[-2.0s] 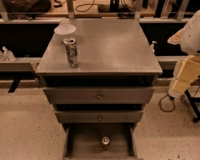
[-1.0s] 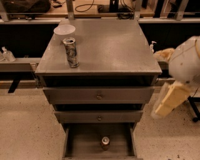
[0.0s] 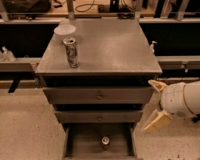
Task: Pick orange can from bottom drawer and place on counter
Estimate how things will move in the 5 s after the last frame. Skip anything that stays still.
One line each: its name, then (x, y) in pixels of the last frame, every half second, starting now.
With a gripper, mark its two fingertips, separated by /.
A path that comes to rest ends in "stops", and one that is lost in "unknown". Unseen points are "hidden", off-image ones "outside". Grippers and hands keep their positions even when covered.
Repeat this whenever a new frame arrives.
robot gripper: (149, 82)/(143, 132) (149, 79)/(139, 128) (141, 85)/(131, 131) (134, 90)/(124, 134) (126, 94)/(117, 137) (122, 102)/(116, 142) (121, 110)/(117, 149) (119, 110)/(117, 150) (114, 113)/(114, 149) (112, 116)/(112, 149) (113, 118)/(112, 149)

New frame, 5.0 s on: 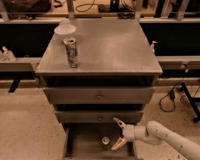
robot gripper: (113, 118)/(112, 149) (112, 119)/(111, 150) (109, 122)/(109, 154) (106, 126)/(106, 157) (105, 126)/(105, 157) (107, 127)/(106, 157) (107, 128)/(107, 158) (106, 129)/(106, 158) (107, 129)/(106, 158) (106, 129)/(104, 156) (105, 132)/(103, 153)

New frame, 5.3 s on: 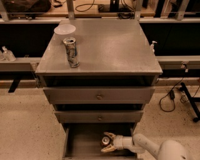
orange can: (106, 143) (106, 143) (106, 142) (109, 142) (114, 141) (116, 138) (123, 133) (124, 129) (125, 125) (126, 111) (126, 96)
robot gripper: (104, 133)/(102, 151) (103, 135)/(101, 148) (103, 135)/(102, 147) (105, 135)/(105, 146) (110, 134)/(111, 146) (112, 131)/(112, 143) (118, 127)/(118, 139) (119, 122)/(119, 135) (119, 118)/(120, 132) (119, 105)/(122, 120) (118, 89)/(123, 106)

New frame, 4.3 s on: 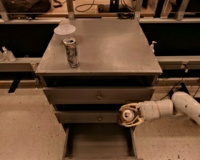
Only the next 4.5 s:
orange can: (127, 117) (126, 101) (126, 82) (126, 60) (123, 48) (120, 48) (118, 49) (117, 50) (116, 50) (117, 51)
robot gripper: (120, 110)/(121, 124) (118, 95)/(123, 110) (118, 73)/(123, 90) (119, 49)/(122, 67) (118, 35)/(119, 52) (115, 35)/(114, 49) (113, 36)/(112, 48) (112, 38)/(110, 48) (111, 37)/(109, 49) (116, 30)/(113, 53)

